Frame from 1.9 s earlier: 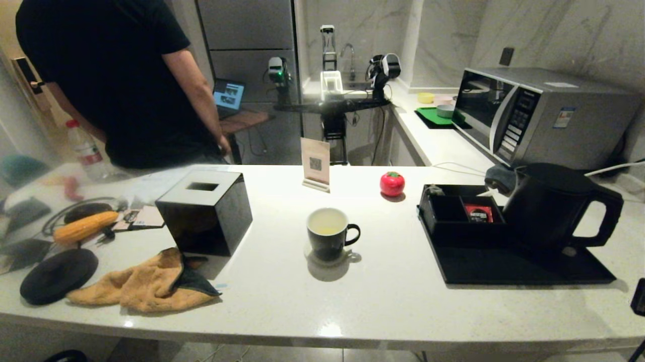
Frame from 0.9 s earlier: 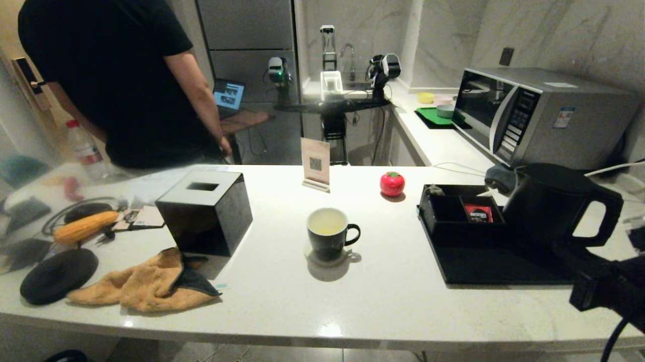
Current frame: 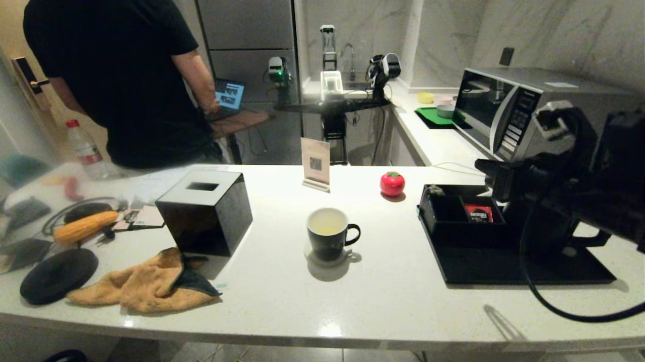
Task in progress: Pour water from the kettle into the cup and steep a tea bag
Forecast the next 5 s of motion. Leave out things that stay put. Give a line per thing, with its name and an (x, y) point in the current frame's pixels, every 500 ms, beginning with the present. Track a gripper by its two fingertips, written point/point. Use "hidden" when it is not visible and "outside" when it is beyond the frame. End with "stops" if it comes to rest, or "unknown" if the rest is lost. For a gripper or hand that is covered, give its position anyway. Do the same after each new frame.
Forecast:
robot's right gripper: (478, 163)/(479, 163) (465, 158)/(466, 158) (450, 169)/(451, 169) (442, 187)/(443, 187) (432, 188)/(451, 188) (428, 185)/(460, 186) (428, 179)/(464, 179) (428, 181)/(465, 179) (423, 185)/(461, 184) (416, 185)/(453, 186) (412, 187)/(450, 189)

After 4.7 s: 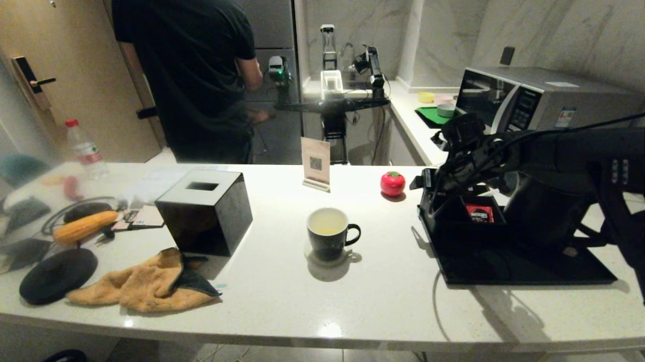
tea bag: (434, 192) (434, 192) (434, 192) (434, 192) (434, 192) (434, 192) (434, 191) (435, 188) (436, 184) (438, 176) (437, 168)
robot's right gripper: (413, 186)/(450, 187) (413, 187)/(451, 189) (417, 185)/(455, 187) (418, 184)/(456, 186) (418, 184)/(457, 187) (427, 186)/(448, 188) (437, 187)/(438, 187) (438, 184)/(439, 184) (439, 177)/(440, 177) (441, 169)/(442, 169) (440, 160)/(441, 160)

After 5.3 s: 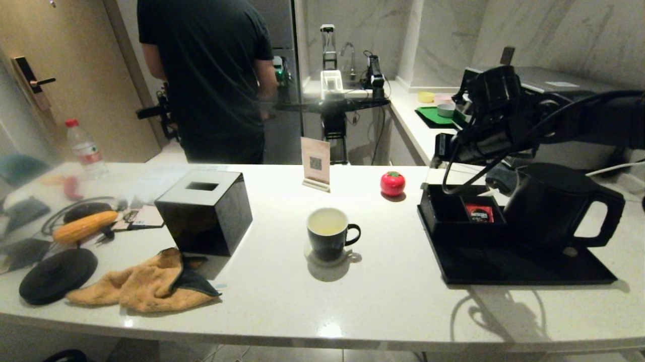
tea bag: (437, 162) (425, 153) (413, 143) (399, 134) (374, 123) (354, 136) (345, 140) (344, 140) (343, 139) (340, 129) (335, 113)
robot's left gripper: outside outside outside outside outside outside outside outside (22, 354)/(24, 354) (71, 278)/(72, 278) (171, 233)/(171, 233)
robot's right gripper: (440, 155)/(441, 155) (437, 141)/(438, 141) (421, 132)/(422, 132) (400, 124)/(401, 124) (376, 114)/(377, 114) (355, 128)/(356, 128) (351, 134)/(353, 134) (350, 136)/(352, 136) (348, 133)/(350, 133) (349, 124)/(350, 124) (345, 112)/(347, 111)

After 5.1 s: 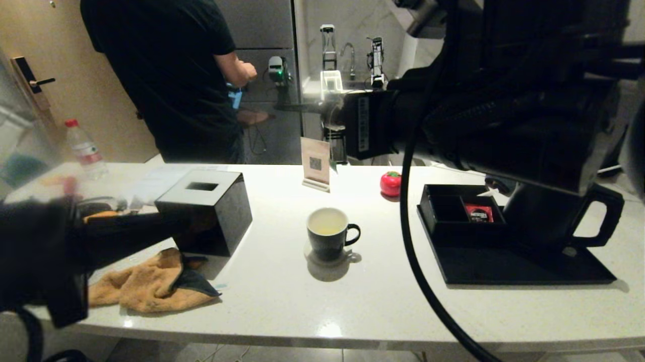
tea bag: (334, 109) (337, 110) (352, 105) (348, 109) (344, 114) (346, 121) (342, 120) (340, 128) (337, 137) (338, 146) (344, 156)
robot's left gripper: (196, 219)/(197, 219) (250, 171)/(272, 183) (285, 177)/(322, 199) (305, 170)/(351, 193) (310, 169)/(358, 191) (318, 164)/(367, 187) (331, 167)/(380, 191) (332, 169)/(382, 194) (343, 176)/(367, 188) (352, 183)/(353, 184) (351, 179)/(352, 179)
robot's right gripper: (344, 110)/(346, 110) (349, 109)/(350, 109) (357, 100)/(359, 100) (361, 107)/(362, 106) (357, 112)/(359, 112) (359, 116)/(361, 116) (354, 120)/(356, 120) (352, 130)/(354, 130) (347, 135)/(349, 135) (347, 137)/(349, 137) (355, 159)/(356, 159)

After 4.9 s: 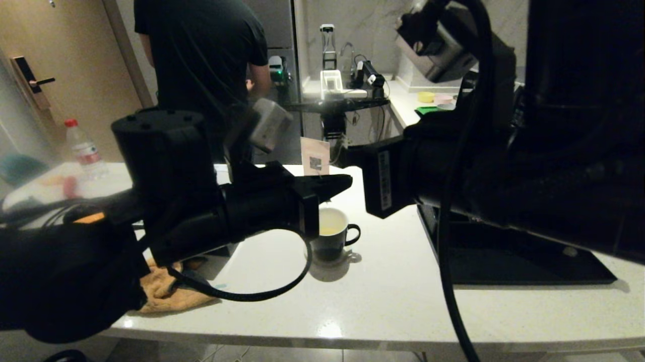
tea bag: (341, 153) (353, 165) (357, 168) (357, 175) (358, 187) (359, 199) (360, 212) (360, 225) (360, 238) (347, 245) (320, 207)
robot's right gripper: (351, 149)/(352, 149) (362, 171)/(364, 170) (364, 168)/(366, 168) (369, 171)/(371, 171) (373, 172)/(374, 171) (368, 195)/(370, 194) (368, 209)/(370, 208) (368, 212)/(369, 211) (365, 220)/(376, 213) (348, 233)/(393, 202) (361, 219)/(422, 187)

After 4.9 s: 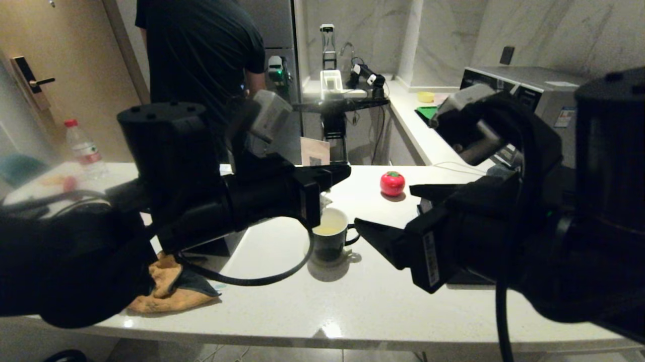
tea bag: (321, 203) (319, 229) (341, 267) (336, 263) (322, 229) (316, 223) (319, 265) (323, 265) (333, 237) (342, 208) (336, 210)
robot's left gripper: (349, 170)/(350, 170) (344, 171)/(346, 171) (342, 172)/(343, 173) (339, 173)/(341, 173) (334, 174)/(335, 175) (334, 179)/(335, 179) (333, 180)/(334, 181) (333, 181)/(334, 182) (336, 173)/(337, 174) (348, 153)/(349, 154) (349, 165)/(350, 166)
robot's right gripper: (357, 219)/(416, 186) (392, 218)/(458, 189) (449, 204)/(494, 190) (544, 142)/(546, 142) outside outside outside outside outside stops

